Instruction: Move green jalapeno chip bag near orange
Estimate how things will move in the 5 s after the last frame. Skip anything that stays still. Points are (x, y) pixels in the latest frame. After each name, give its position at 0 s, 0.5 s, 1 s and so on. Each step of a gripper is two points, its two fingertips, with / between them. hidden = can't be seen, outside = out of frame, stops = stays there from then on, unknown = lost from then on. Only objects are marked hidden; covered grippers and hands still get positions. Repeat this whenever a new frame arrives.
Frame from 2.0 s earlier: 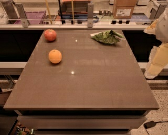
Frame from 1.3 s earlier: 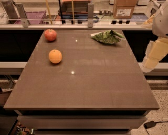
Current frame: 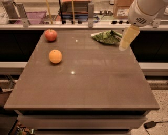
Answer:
robot gripper: (122, 49)/(125, 14) (118, 46)/(123, 15) (115, 43)/(121, 15) (113, 42)/(119, 16) (113, 44)/(118, 18) (111, 45)/(117, 21) (109, 45)/(114, 23) (106, 46)/(111, 25) (107, 43)/(110, 28) (107, 40)/(109, 32) (107, 39)/(108, 33)

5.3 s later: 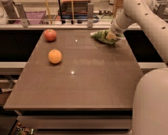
green jalapeno chip bag: (108, 36) (108, 34) (110, 31) (109, 30) (106, 34) (100, 40) (94, 46) (92, 51) (89, 56) (86, 59) (85, 61)
robot gripper: (107, 38)/(108, 34) (108, 35)/(109, 31) (111, 31)/(112, 27) (110, 30)/(111, 25) (107, 34)/(107, 29) (102, 40)/(102, 35) (96, 46)/(97, 41) (94, 51)/(94, 46) (91, 56)/(92, 50) (89, 60)/(89, 53) (88, 61)/(88, 54)

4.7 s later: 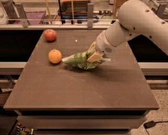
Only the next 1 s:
robot gripper: (88, 61)/(88, 54) (88, 62)/(88, 54) (87, 66)/(86, 53)

